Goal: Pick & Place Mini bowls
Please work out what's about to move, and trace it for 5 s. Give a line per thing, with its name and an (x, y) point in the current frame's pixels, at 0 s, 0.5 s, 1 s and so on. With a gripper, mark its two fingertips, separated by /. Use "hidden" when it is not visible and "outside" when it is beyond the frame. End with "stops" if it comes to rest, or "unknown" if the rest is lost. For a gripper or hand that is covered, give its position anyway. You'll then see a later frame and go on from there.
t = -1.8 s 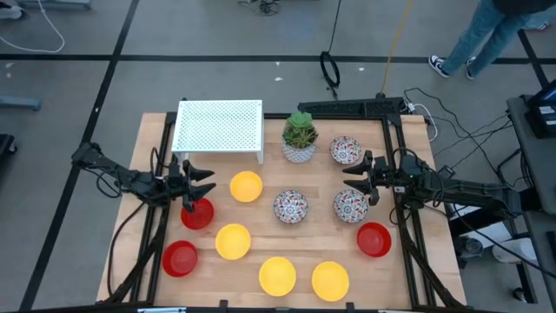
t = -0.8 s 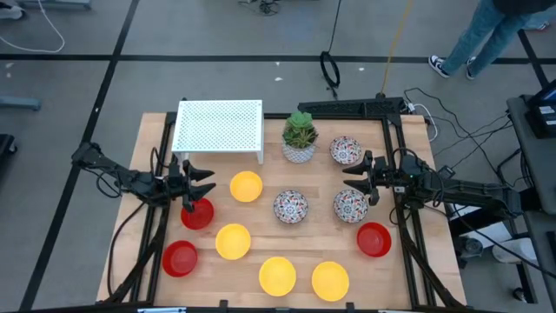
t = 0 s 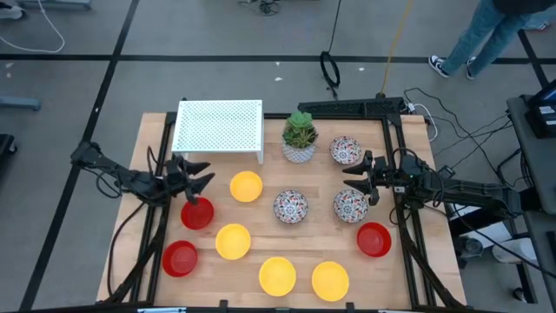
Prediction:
yellow mini bowl: (246, 186) (246, 186) (246, 186) (246, 186) (248, 187) (257, 179) (261, 141) hidden (189, 110) stops
robot's left gripper: (211, 164)/(214, 174) (218, 162)/(224, 173) (243, 186)/(246, 199) (245, 194)/(246, 207) (247, 200)/(247, 204) (267, 200)/(267, 201) (255, 141)/(255, 142) (204, 118)/(204, 118) (204, 117)/(205, 118) (206, 116)/(208, 118) (204, 116)/(212, 123)

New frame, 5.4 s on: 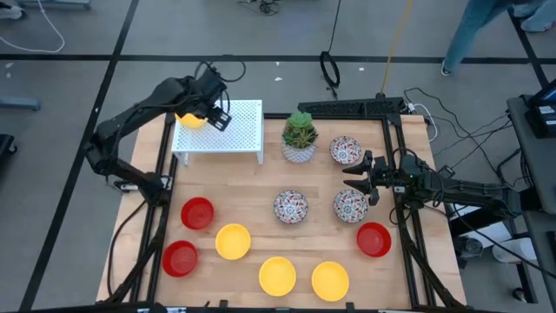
red mini bowl: (197, 213) (197, 213) (197, 213) (196, 213) (201, 205) (243, 183) (221, 135) hidden hidden hidden hidden
robot's left gripper: (209, 109)/(218, 115) (228, 177)/(232, 182) (203, 215)/(208, 219) (208, 215)/(213, 219) (215, 216)/(215, 217) (247, 197)/(247, 198) (229, 150)/(229, 150) (224, 143)/(224, 143) (222, 147)/(222, 147) (220, 141)/(223, 145) (227, 134)/(233, 143)

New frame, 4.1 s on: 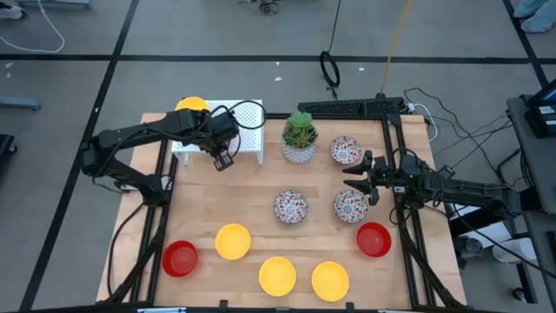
floral patterned mini bowl: (290, 206) (290, 206) (290, 206) (290, 206) (290, 206) (290, 205) (293, 199) (286, 162) hidden (248, 109) (247, 108)
robot's left gripper: (223, 146)/(223, 147) (220, 141)/(223, 146) (236, 136)/(242, 145) (271, 180)/(270, 191) (278, 208)/(273, 218) (281, 210)/(276, 217) (282, 213)/(281, 213) (289, 184)/(289, 184) (256, 126)/(256, 127) (253, 122)/(254, 124) (249, 118)/(250, 120)

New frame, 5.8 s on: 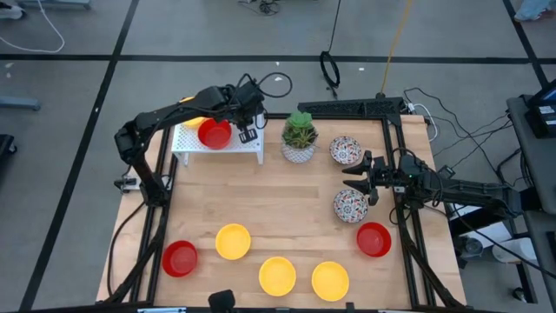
yellow mini bowl: (233, 241) (233, 241) (233, 241) (233, 241) (233, 241) (233, 241) (233, 241) (233, 233) (237, 220) (253, 194) (211, 135)
robot's left gripper: (248, 117)/(249, 118) (248, 117)/(249, 118) (248, 116)/(250, 120) (249, 115)/(252, 123) (253, 158)/(255, 166) (240, 222)/(240, 231) (237, 256)/(236, 265) (230, 246)/(230, 255) (238, 236)/(238, 237) (258, 209)/(259, 209) (221, 152)/(221, 152)

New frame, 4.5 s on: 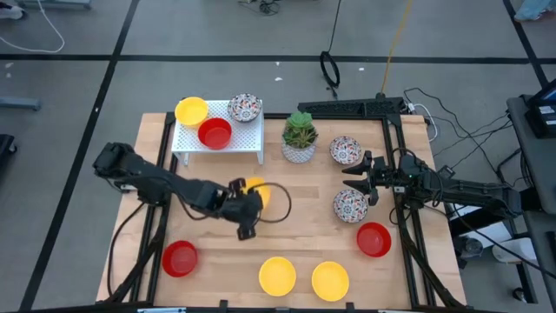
yellow mini bowl: (253, 194) (211, 135) (179, 102) (190, 108) (191, 110) stops
robot's left gripper: (258, 209)/(259, 209) (221, 152)/(221, 152) (188, 116)/(188, 116) (200, 112)/(200, 112) (200, 117)/(202, 119) (200, 111)/(207, 117) (228, 132)/(235, 139) (226, 202)/(232, 210) (195, 257)/(205, 259) (189, 261)/(200, 262) (199, 255)/(202, 256)

